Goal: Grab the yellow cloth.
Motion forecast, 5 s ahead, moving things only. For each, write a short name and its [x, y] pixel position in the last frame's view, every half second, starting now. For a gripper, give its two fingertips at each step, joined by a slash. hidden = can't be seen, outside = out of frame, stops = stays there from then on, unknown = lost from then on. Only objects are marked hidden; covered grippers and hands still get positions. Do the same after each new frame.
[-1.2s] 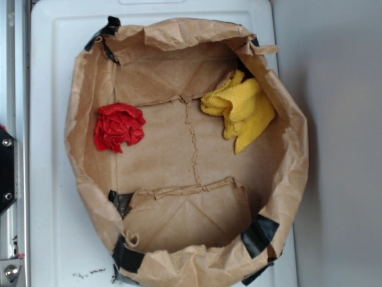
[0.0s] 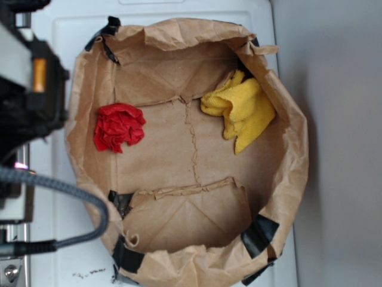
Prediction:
robot gripper: [39, 132]/[39, 81] [61, 154]/[61, 103] [136, 138]/[131, 93] [211, 116]/[199, 78] [236, 121]/[220, 89] [247, 124]/[230, 93] [238, 134]/[217, 97] [218, 141]/[195, 102] [205, 141]/[182, 102] [213, 136]/[190, 95] [222, 152]/[200, 111]

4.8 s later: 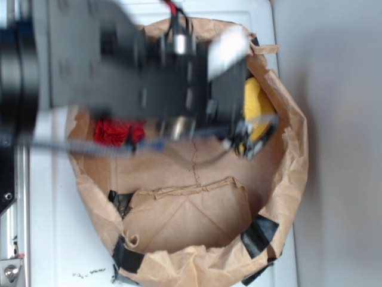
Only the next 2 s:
yellow cloth: [241, 109] hidden hidden [230, 112] [211, 117]
robot gripper: [218, 133]/[194, 91] [238, 142]/[219, 106] [250, 124]/[238, 103] [236, 115]/[228, 103] [220, 114]/[211, 100]

